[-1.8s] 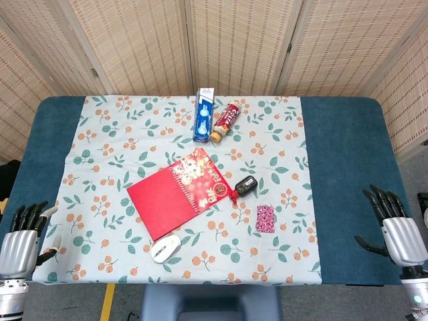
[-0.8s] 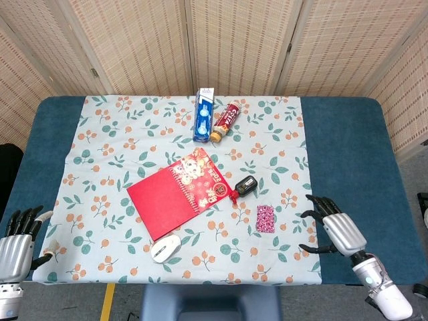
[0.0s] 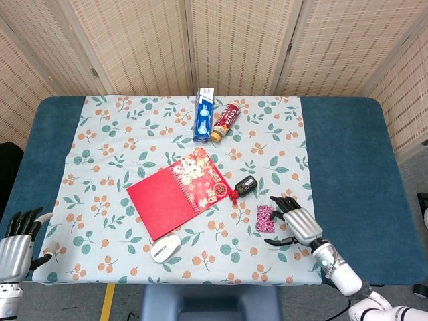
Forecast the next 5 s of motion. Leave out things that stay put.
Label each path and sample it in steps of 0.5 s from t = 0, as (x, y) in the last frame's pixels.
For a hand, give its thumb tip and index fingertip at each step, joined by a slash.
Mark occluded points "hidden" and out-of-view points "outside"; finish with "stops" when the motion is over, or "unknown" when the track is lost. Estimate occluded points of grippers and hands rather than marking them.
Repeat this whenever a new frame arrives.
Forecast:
pink patterned playing card: (265, 219) (265, 219) (266, 219) (278, 220) (295, 221) stops
pink patterned playing card: hidden hidden (266, 219) (270, 219) (275, 219) (275, 219) (275, 219) (276, 219) (276, 218) stops
left robot hand: (55, 241)/(52, 214) (53, 243)/(51, 216) (53, 244)/(50, 217) (53, 249)/(52, 217) (54, 254)/(54, 217) (55, 248)/(54, 217) (55, 248)/(53, 217) (54, 250)/(52, 218) (54, 250)/(52, 218) (53, 251)/(51, 219) (54, 246)/(52, 219)
right robot hand: (264, 240)/(270, 219) (256, 239)/(262, 219) (255, 238)/(262, 219) (266, 239)/(273, 220) (281, 240)/(289, 221) (276, 235)/(283, 216) (271, 235)/(278, 216) (269, 250)/(274, 229) (270, 252)/(275, 230) (271, 240)/(276, 215) (275, 233)/(275, 201)

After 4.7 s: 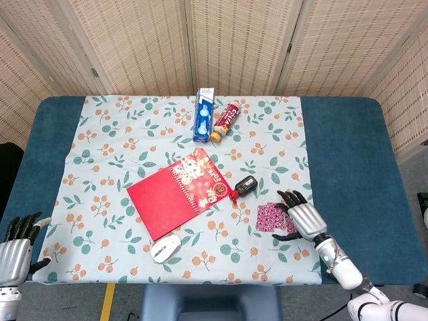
pink patterned playing card: (276, 215) (276, 215) (276, 215) (276, 210) (276, 203) (274, 198) (274, 196) (274, 194) stops
left robot hand: (53, 247)/(51, 219) (55, 246)/(53, 219) (54, 254)/(53, 219) (53, 255)/(52, 219) (53, 250)/(51, 220) stops
right robot hand: (272, 235)/(275, 207) (278, 231)/(276, 198) (275, 230)/(273, 196) (275, 224)/(273, 190) (274, 217)/(274, 184) (274, 209)/(274, 177) (274, 208)/(273, 176) (272, 207)/(272, 175) (271, 206)/(270, 174) (270, 224)/(268, 191) (267, 234)/(263, 201)

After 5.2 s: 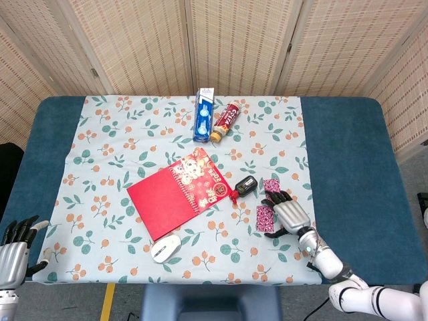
pink patterned playing card: (265, 219) (265, 219) (265, 219) (267, 218) (276, 218) (291, 219) (293, 222) stops
right robot hand: (265, 234)/(261, 202) (264, 233)/(261, 204) (262, 233)/(261, 205) (265, 233)/(262, 204) (274, 232)/(271, 204) (287, 232)/(285, 205) (291, 236)/(287, 208) (292, 235)/(289, 208) (292, 235)/(289, 207) (293, 233)/(289, 203) (289, 219)/(285, 189)

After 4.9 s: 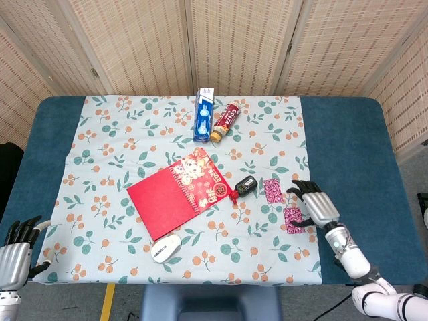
pink patterned playing card: (273, 191) (273, 191) (273, 191) (273, 190) (273, 190) (275, 190) (282, 197) (292, 215) (294, 219) stops
right robot hand: (290, 222)/(286, 191) (280, 208)/(276, 179) (275, 204)/(271, 177) (274, 203)/(269, 177) (272, 203)/(269, 177) (274, 203)/(271, 177) (282, 210)/(279, 184) (293, 229)/(291, 202) (293, 233)/(291, 205) stops

